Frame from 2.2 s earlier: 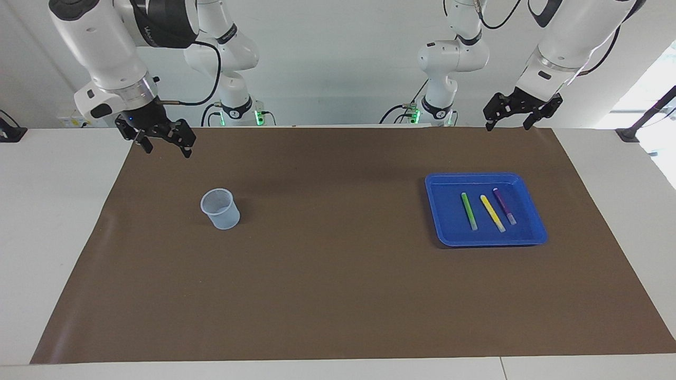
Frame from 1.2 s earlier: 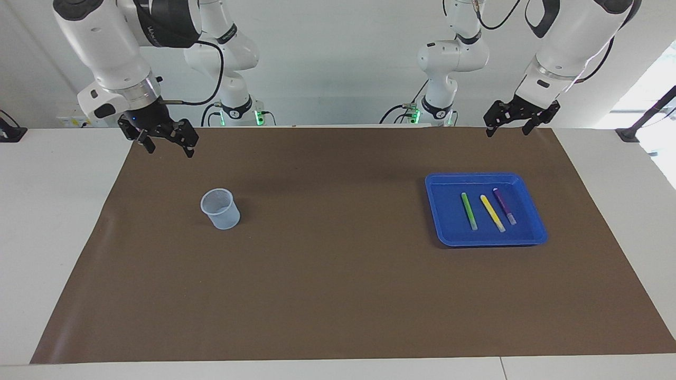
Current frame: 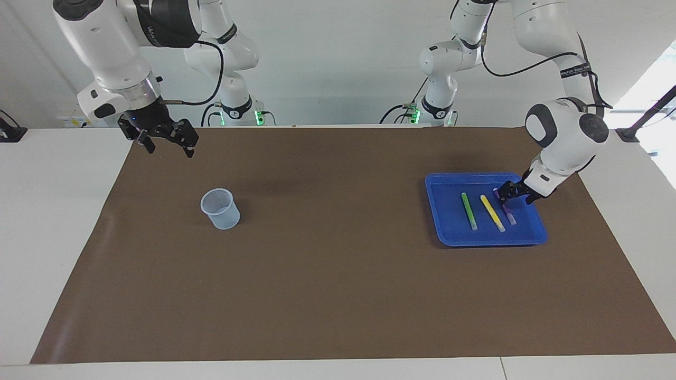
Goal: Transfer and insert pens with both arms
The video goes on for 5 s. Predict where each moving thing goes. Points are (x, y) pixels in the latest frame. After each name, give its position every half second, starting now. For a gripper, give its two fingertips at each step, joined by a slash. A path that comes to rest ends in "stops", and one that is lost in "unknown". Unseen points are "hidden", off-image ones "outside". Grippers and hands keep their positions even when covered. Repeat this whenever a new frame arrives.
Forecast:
purple pen: (505, 206) (505, 206) (505, 206) (505, 206) (507, 206) (510, 205) (508, 197) (467, 175) (433, 152) (407, 140) (391, 139)
robot's left gripper: (501, 202)/(527, 202) (500, 209)/(519, 209) (500, 211)/(517, 211) (501, 213)/(512, 213) (504, 214)/(509, 214) (508, 213)/(513, 213) (513, 204)/(518, 204) (470, 185)/(473, 183) (434, 158)/(435, 154) (401, 147)/(401, 143) (391, 149)/(390, 145)
robot's right gripper: (154, 151)/(190, 156) (154, 151)/(190, 156) (154, 151)/(190, 156) (154, 151)/(190, 156) (154, 151)/(190, 156) (159, 152)/(195, 155) (176, 157)/(212, 157) (222, 155)/(253, 149) (274, 142)/(303, 129) (316, 137)/(345, 123) (347, 130)/(376, 115)

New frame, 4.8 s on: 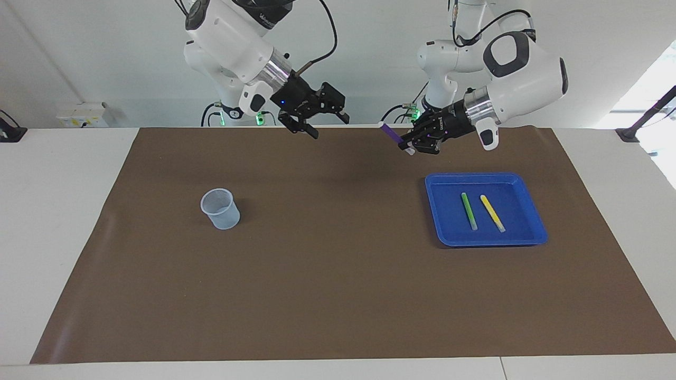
purple pen: (396, 138) (382, 140) (382, 140) (382, 140) (381, 140) (375, 144) (321, 174) (252, 192) (214, 202) (205, 204) (204, 202)
robot's left gripper: (392, 150)/(391, 145) (387, 150)/(385, 145) (387, 150)/(385, 145) (387, 150)/(385, 145) (384, 149)/(382, 144) (385, 149)/(382, 139) (403, 157)/(394, 133) (420, 162)/(417, 142) (438, 168)/(439, 151) (447, 173)/(460, 162) (459, 182)/(484, 178)
robot's right gripper: (340, 133)/(369, 119) (351, 133)/(380, 118) (353, 144)/(382, 130) (358, 143)/(383, 131) (371, 139)/(376, 137) (364, 145)/(370, 142) (320, 170)/(326, 169) (244, 191)/(250, 190) (195, 196)/(201, 196) stops

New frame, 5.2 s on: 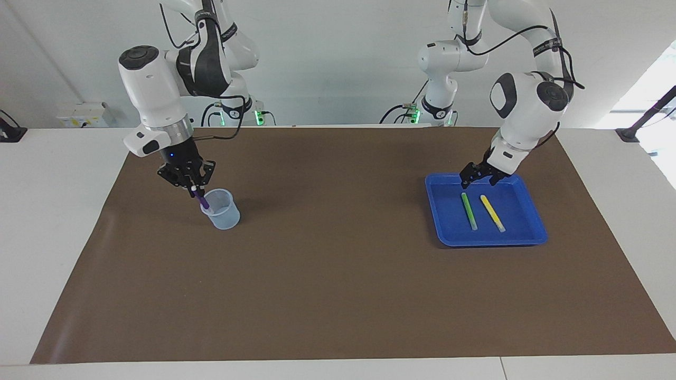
purple pen: (204, 202) (211, 199) (211, 205) (211, 207) (215, 211) (220, 212) stops
yellow pen: (492, 213) (492, 213) (492, 213) (492, 214) (491, 214) (494, 210) (499, 201) (477, 182) (448, 160) (414, 137) (368, 117)
robot's left gripper: (464, 189)/(490, 186) (483, 210)/(509, 208) (481, 216)/(499, 215) (484, 217)/(493, 216) (486, 217)/(491, 217) (490, 215)/(495, 215) (496, 205)/(501, 205) (475, 184)/(478, 182) (433, 159)/(434, 155) (396, 133)/(396, 128) (345, 120)/(345, 115)
robot's right gripper: (195, 196)/(202, 196) (202, 193)/(208, 193) (204, 200)/(210, 200) (204, 205)/(210, 204) (198, 204)/(216, 203) (183, 203)/(216, 201) (162, 184)/(199, 183) (155, 154)/(193, 156) (157, 152)/(195, 155) (157, 149)/(195, 151) (165, 144)/(204, 145)

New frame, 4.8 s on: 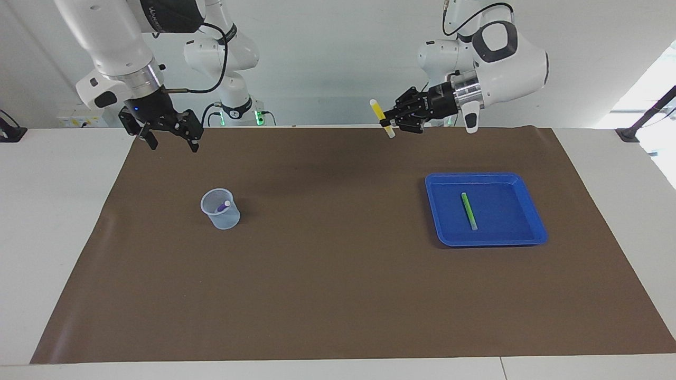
yellow pen: (382, 118) (342, 116) (333, 116) (333, 116) (333, 117) (333, 117) (332, 118) (325, 123) (287, 143) (227, 175) (214, 184)
robot's left gripper: (362, 121)/(362, 116) (332, 120)/(331, 115) (331, 123)/(330, 118) (331, 123)/(330, 118) (332, 124)/(330, 119) (332, 124)/(331, 119) (332, 124)/(331, 119) (339, 131)/(331, 109) (354, 141)/(342, 115) (388, 153)/(382, 129) (424, 153)/(427, 134)
robot's right gripper: (156, 146)/(195, 149) (226, 130)/(262, 123) (284, 120)/(317, 106) (311, 117)/(343, 104) (311, 113)/(343, 100) (321, 113)/(334, 108) (324, 112)/(330, 110) (313, 120)/(319, 118) (270, 146)/(276, 145) (216, 168)/(222, 166) (205, 179)/(211, 177)

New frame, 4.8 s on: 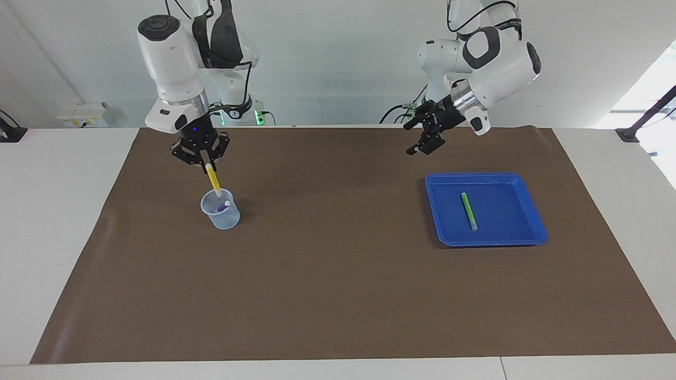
yellow pen: (214, 180) (213, 189) (216, 200) stops
green pen: (469, 211) (469, 211) (469, 211) (469, 211) (469, 211) (469, 211) (469, 211) (468, 211) (468, 211) (474, 208) (471, 192)
robot's left gripper: (414, 152)/(414, 131) (440, 157)/(452, 144) (458, 183)/(480, 175) (460, 201)/(484, 196) (461, 204)/(484, 198) (459, 207)/(482, 205) (456, 211)/(476, 210) (462, 212)/(471, 212) (464, 212)/(468, 212) (469, 209)/(474, 209) (465, 186)/(469, 184)
robot's right gripper: (204, 175)/(211, 173) (207, 183)/(213, 181) (210, 195)/(216, 193) (210, 199)/(219, 196) (201, 200)/(224, 193) (174, 195)/(209, 189) (152, 171)/(192, 170) (147, 156)/(186, 157) stops

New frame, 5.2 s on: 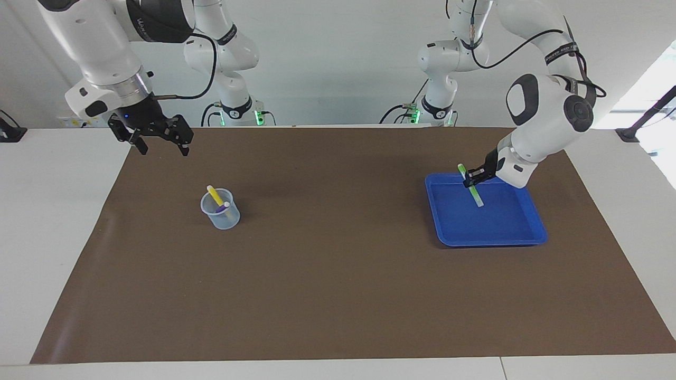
green pen: (470, 185) (417, 146) (390, 131) (347, 123) (320, 117) (320, 116) (321, 115) (321, 115) (322, 116) (322, 117) (307, 129)
robot's left gripper: (454, 173)/(458, 171) (411, 148)/(413, 144) (372, 132)/(372, 127) (325, 126)/(324, 121) (318, 122)/(317, 117) (317, 120)/(316, 115) (318, 120)/(317, 115) (319, 120)/(317, 115) (320, 121)/(318, 116) (320, 121)/(318, 116) (324, 126)/(318, 111)
robot's right gripper: (146, 152)/(185, 153) (146, 150)/(185, 152) (148, 150)/(186, 152) (150, 150)/(189, 151) (198, 149)/(234, 143) (257, 130)/(288, 116) (294, 121)/(326, 106) (298, 115)/(329, 100) (305, 114)/(325, 104) (312, 112)/(318, 109) (302, 120)/(309, 117)

